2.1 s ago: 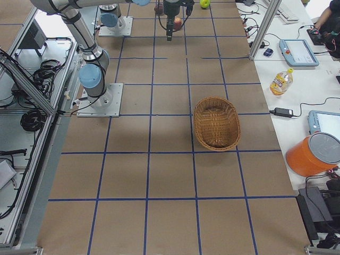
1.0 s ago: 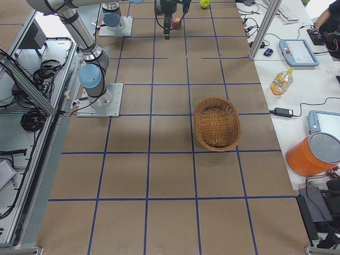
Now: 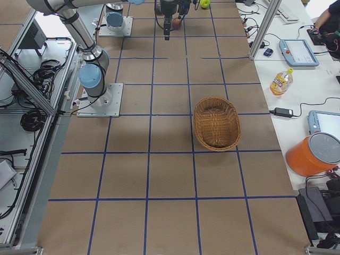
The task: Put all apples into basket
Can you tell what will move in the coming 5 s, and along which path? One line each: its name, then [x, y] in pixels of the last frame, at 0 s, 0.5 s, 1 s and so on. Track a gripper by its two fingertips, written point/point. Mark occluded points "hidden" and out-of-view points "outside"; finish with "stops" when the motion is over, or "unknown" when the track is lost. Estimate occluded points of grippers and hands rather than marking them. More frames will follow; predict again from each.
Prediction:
red-yellow apple: [177, 23] [180, 24] [183, 25] [186, 27] [192, 43] [193, 50] [193, 55] stops
robot's left gripper: [179, 13]/[179, 18] [177, 19]/[178, 24] [177, 19]/[178, 25] [186, 23]/[188, 28] [191, 40]/[195, 44] [191, 47]/[195, 53] [194, 22]/[197, 28] outside outside outside outside/[160, 2]
robot's right gripper: [169, 29]/[167, 40] [168, 30]/[167, 41] [168, 31]/[166, 42] [167, 32]/[165, 43] [167, 33]/[165, 44] [166, 34]/[164, 45] [165, 33]/[163, 44] [163, 34]/[162, 45] [172, 39]/[171, 50] [185, 38]/[184, 48] [189, 42]/[187, 52]

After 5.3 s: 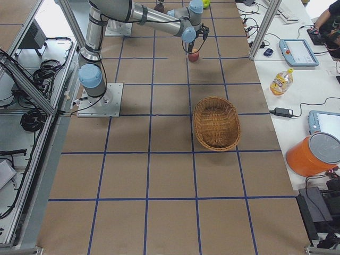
red-yellow apple: [193, 55] [193, 55] [194, 55] [196, 54] [200, 53] [207, 72] [212, 100] [214, 115] [214, 123] stops
dark red apple: [159, 9] [160, 7] [161, 5] hidden hidden hidden [193, 55] [197, 58] [202, 62] [199, 60] [199, 59]
robot's left gripper: [160, 1]/[161, 6] [160, 5]/[161, 10] [163, 0]/[164, 5] outside [191, 11]/[193, 16] [196, 34]/[198, 39] [192, 49]/[194, 55] [197, 35]/[199, 41] [199, 2]/[200, 7] outside outside
robot's right gripper: [192, 44]/[190, 54] [195, 48]/[192, 57] [194, 49]/[192, 58] [195, 50]/[193, 58] [201, 48]/[199, 55] [209, 67]/[208, 76] [214, 98]/[213, 108] [217, 113]/[216, 123] [215, 116]/[214, 127] [214, 107]/[212, 120] [212, 70]/[210, 81]

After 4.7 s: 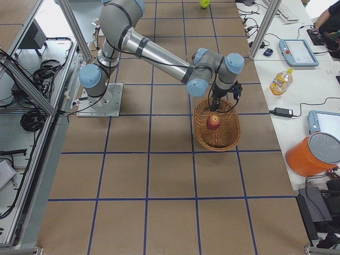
dark red apple: [198, 59] [199, 59] [199, 58] [198, 58] [198, 58] [199, 58] [203, 64] [209, 93] [215, 116] [222, 126] [226, 130]
green apple: [205, 3] [205, 3] [205, 3] [205, 3] hidden hidden [203, 13] [203, 32] [201, 47] [197, 54] [195, 59]
robot's left gripper: outside outside outside/[207, 0] outside/[206, 1] outside outside [202, 8]/[204, 10] [203, 27]/[207, 29] [199, 45]/[202, 48] [201, 36]/[205, 40] [202, 3]/[205, 7]
robot's right gripper: [213, 96]/[212, 109] [210, 58]/[209, 69] [203, 44]/[205, 54] [200, 46]/[203, 55] [199, 50]/[202, 59] [197, 56]/[201, 64] [203, 54]/[206, 62] [214, 79]/[214, 89] [215, 119]/[216, 131] [218, 128]/[220, 141] [217, 121]/[219, 136]

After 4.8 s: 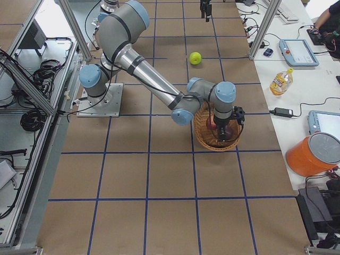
green apple: [195, 58] [196, 59] [197, 59] [197, 59] [196, 58] [196, 58] [196, 57] [199, 63] [206, 79] [212, 94] [212, 105]
robot's left gripper: [203, 18]/[208, 21] outside outside outside stops
robot's right gripper: [219, 127]/[221, 141] [215, 101]/[215, 114] [212, 65]/[210, 76] [208, 52]/[206, 61] [201, 49]/[201, 58] [198, 51]/[199, 59] [196, 55]/[197, 63] [201, 52]/[202, 60] [212, 59]/[214, 67] [215, 89]/[218, 100] [215, 100]/[219, 112]

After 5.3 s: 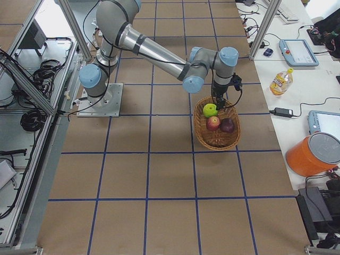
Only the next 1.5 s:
robot's right gripper: [214, 97]/[218, 109] [200, 78]/[201, 91] [185, 60]/[182, 72] [175, 42]/[173, 53]

